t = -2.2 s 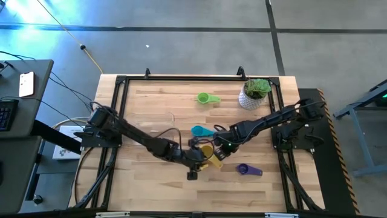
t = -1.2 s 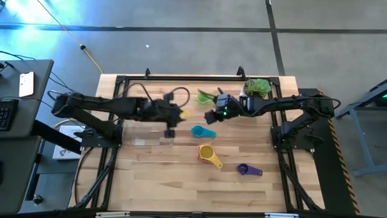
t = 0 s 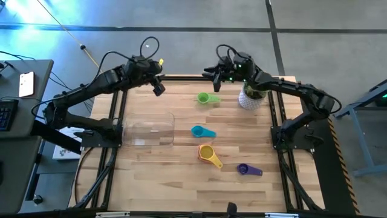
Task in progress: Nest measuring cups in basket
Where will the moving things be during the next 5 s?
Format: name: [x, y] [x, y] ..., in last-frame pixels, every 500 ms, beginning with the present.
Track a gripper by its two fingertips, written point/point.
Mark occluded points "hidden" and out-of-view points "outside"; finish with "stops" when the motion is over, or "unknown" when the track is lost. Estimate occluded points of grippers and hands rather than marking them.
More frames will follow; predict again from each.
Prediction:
green measuring cup: [208, 98] [208, 98] [208, 98] [208, 98] [208, 98] [208, 99] [210, 107] [211, 120] [213, 136] [213, 151] [212, 157]
robot's left gripper: [161, 70]/[164, 75] [154, 65]/[158, 69] [152, 68]/[156, 72] [152, 69]/[155, 73] [152, 69]/[155, 73] [151, 69]/[155, 73] [152, 69]/[155, 73] [152, 70]/[156, 74] [154, 71]/[157, 75] stops
robot's right gripper: [202, 74]/[204, 71] [202, 88]/[203, 84] [201, 103]/[201, 98] [203, 104]/[203, 100] [204, 105]/[205, 101] [205, 102]/[205, 102] [206, 105]/[206, 105] [206, 121]/[206, 121] [208, 137]/[208, 137] [208, 152]/[208, 152] [205, 156]/[205, 156]

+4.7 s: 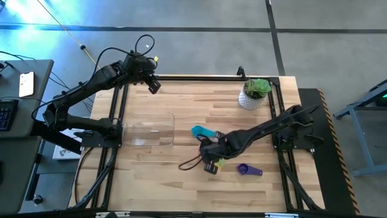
turquoise measuring cup: [203, 131] [203, 131] [203, 131] [203, 131] [203, 131] [203, 131] [203, 131] [202, 132] [201, 132] [202, 133] [206, 140]
robot's left gripper: [154, 73]/[158, 76] [154, 73]/[157, 77] [154, 73]/[157, 77] [155, 75]/[158, 78] [153, 80]/[156, 84] stops
robot's right gripper: [208, 154]/[208, 154] [206, 156]/[206, 156] [205, 158]/[206, 155] [204, 153]/[205, 150] [195, 134]/[196, 132] [195, 123]/[196, 119] [196, 125]/[196, 121] [197, 130]/[196, 126] [197, 126]/[197, 126] [198, 124]/[198, 124] [203, 134]/[203, 134]

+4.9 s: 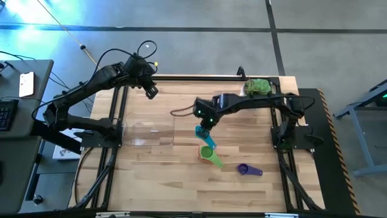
turquoise measuring cup: [205, 136] [208, 152] [212, 157] stops
robot's left gripper: [152, 80]/[155, 84] [152, 80]/[155, 84] [152, 80]/[155, 84] [152, 80]/[155, 84] [152, 80]/[155, 84] [156, 85]/[159, 89] [162, 97]/[165, 101] [165, 106]/[167, 109] [166, 119]/[168, 123] [165, 126]/[168, 129] [166, 127]/[168, 131]
robot's right gripper: [203, 128]/[203, 128] [207, 145]/[207, 145] [210, 147]/[210, 147] [210, 148]/[210, 146] [212, 147]/[213, 145] [225, 151]/[226, 149] [239, 155]/[240, 153] [245, 160]/[246, 158] [242, 164]/[243, 159] stops

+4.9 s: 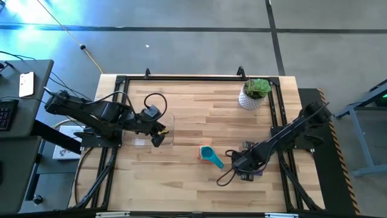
purple measuring cup: [249, 170] [246, 169] [242, 165] [216, 153] [212, 157] stops
robot's left gripper: [166, 127]/[168, 131] [165, 127]/[168, 131] [166, 127]/[168, 131] [166, 124]/[168, 129] [166, 124]/[168, 129] [166, 123]/[168, 129] [166, 123]/[168, 128] [166, 123]/[168, 128] [164, 122]/[165, 128] [160, 125]/[161, 131] [154, 121]/[154, 127]
robot's right gripper: [243, 166]/[243, 161] [243, 166]/[243, 166] [237, 157]/[237, 157] [215, 145]/[215, 145] [209, 148]/[209, 148] [209, 149]/[209, 148] [208, 149]/[209, 148] [208, 145]/[210, 144] [209, 139]/[211, 138] stops

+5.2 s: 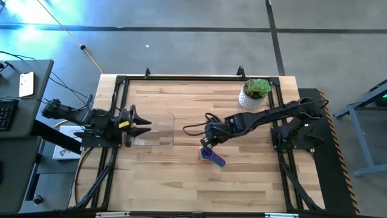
robot's left gripper: [152, 124]/[152, 129] [151, 127]/[150, 132] [152, 132]/[151, 137] [152, 131]/[151, 136] [152, 131]/[151, 136] [152, 132]/[150, 137] [135, 160]/[129, 163] [121, 170]/[114, 172] [108, 178]/[101, 178] [106, 179]/[99, 179] [121, 173]/[115, 176]
robot's right gripper: [209, 140]/[211, 139] [209, 141]/[211, 140] [208, 142]/[210, 140] [213, 135]/[215, 133] [219, 133]/[221, 131] [218, 128]/[220, 126] [218, 121]/[220, 119] [218, 122]/[220, 120] [218, 123]/[220, 121] [213, 131]/[216, 127] [213, 142]/[218, 134]

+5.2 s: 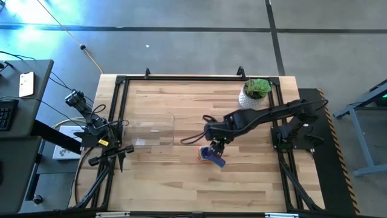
robot's right gripper: [214, 146]/[219, 138] [215, 155]/[219, 147] [214, 160]/[219, 151] [214, 160]/[218, 152] [216, 163]/[220, 154] [214, 165]/[219, 155] [213, 164]/[218, 154] [213, 161]/[216, 156] [213, 161]/[216, 157] [214, 159]/[217, 155] [212, 156]/[215, 152]

